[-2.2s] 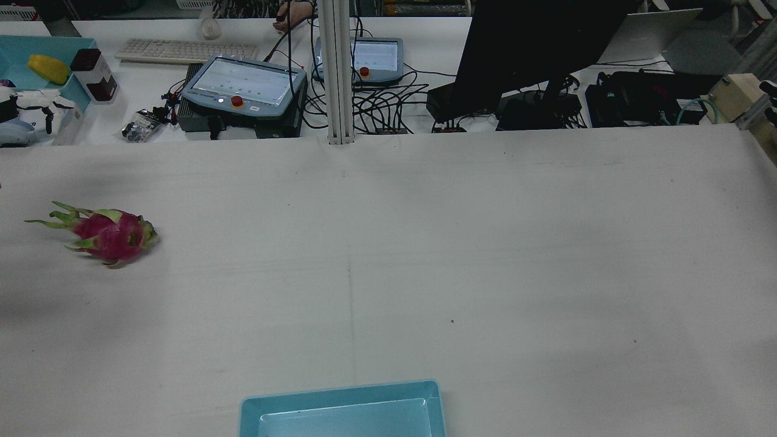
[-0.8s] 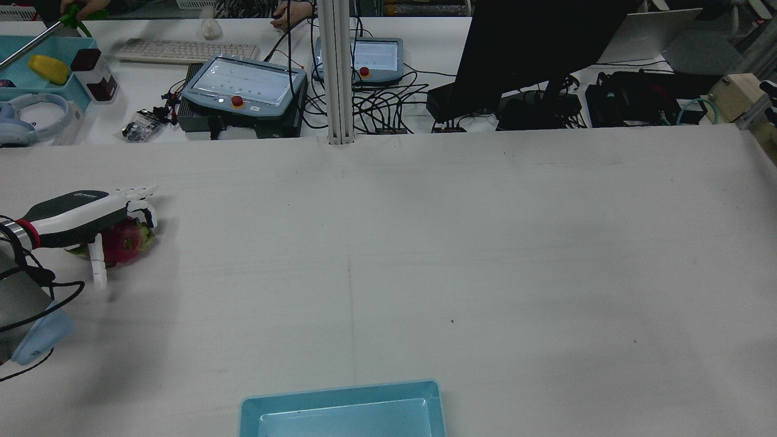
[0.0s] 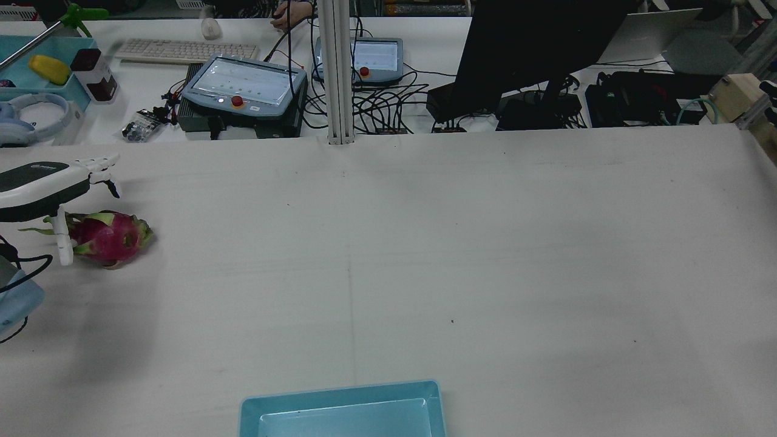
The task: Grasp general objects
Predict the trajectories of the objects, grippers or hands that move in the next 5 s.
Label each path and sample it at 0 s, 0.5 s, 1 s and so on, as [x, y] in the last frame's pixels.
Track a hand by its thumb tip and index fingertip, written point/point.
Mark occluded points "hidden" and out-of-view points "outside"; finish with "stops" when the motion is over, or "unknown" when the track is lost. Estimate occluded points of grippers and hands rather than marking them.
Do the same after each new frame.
pink dragon fruit: [108, 237] [110, 238] [112, 239] [110, 242] [105, 249] [103, 253] [103, 255] [103, 256] [102, 257] [107, 255] [123, 248]
white five-fingered robot hand: [66, 263]/[118, 197] [70, 271]/[120, 204] [74, 279]/[122, 212] [74, 279]/[117, 218] [67, 275]/[106, 222] [57, 279]/[103, 225] [46, 274]/[104, 227] [39, 271]/[101, 228] [44, 273]/[99, 229] [49, 273]/[99, 227] [80, 287]/[115, 225]

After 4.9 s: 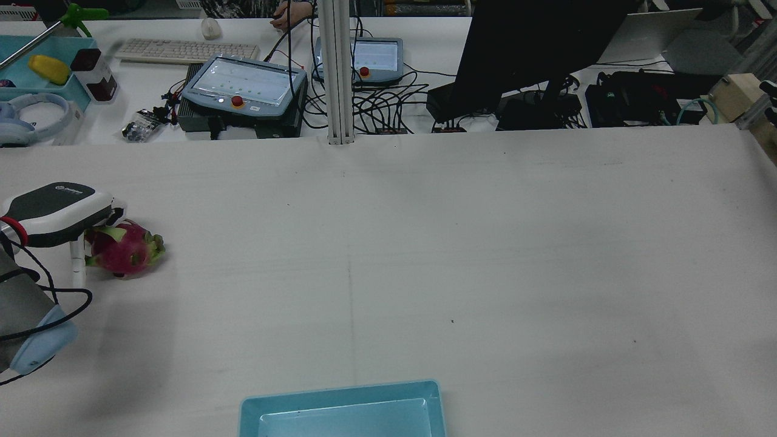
pink dragon fruit: [123, 248] [126, 249] [127, 250] [129, 252] [130, 252] [129, 250] [134, 247] [168, 243] [191, 242] [242, 296] [269, 343]
white five-fingered robot hand: [79, 286]/[112, 225] [83, 289]/[128, 226] [94, 293]/[148, 226] [106, 299]/[165, 227] [106, 300]/[160, 233] [96, 297]/[151, 235] [88, 293]/[153, 232] [118, 289]/[192, 228] [140, 291]/[222, 234] [179, 343]/[277, 291] [200, 385]/[308, 341]

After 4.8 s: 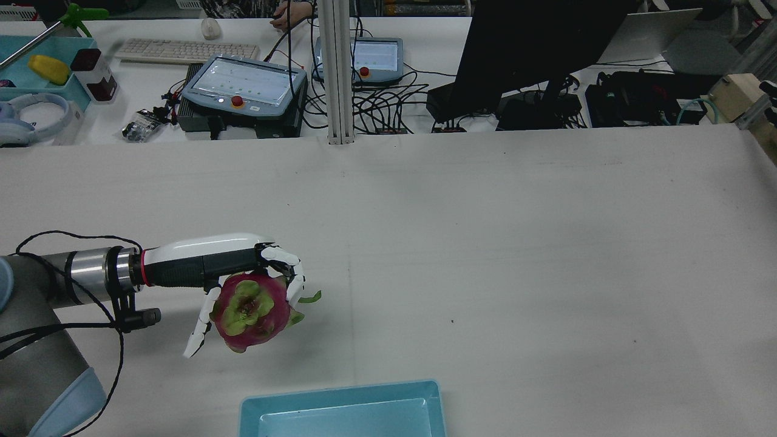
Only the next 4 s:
pink dragon fruit: [253, 310] [291, 390] [309, 429] [313, 434] [319, 436] hidden hidden [374, 436] [374, 436]
white five-fingered robot hand: [187, 356]/[290, 305] [217, 425]/[332, 390] [241, 436]/[355, 433] [247, 436]/[362, 436] [252, 436]/[369, 436] [256, 436]/[379, 436] [232, 406]/[352, 371] [182, 320]/[281, 263] [100, 231]/[168, 168]

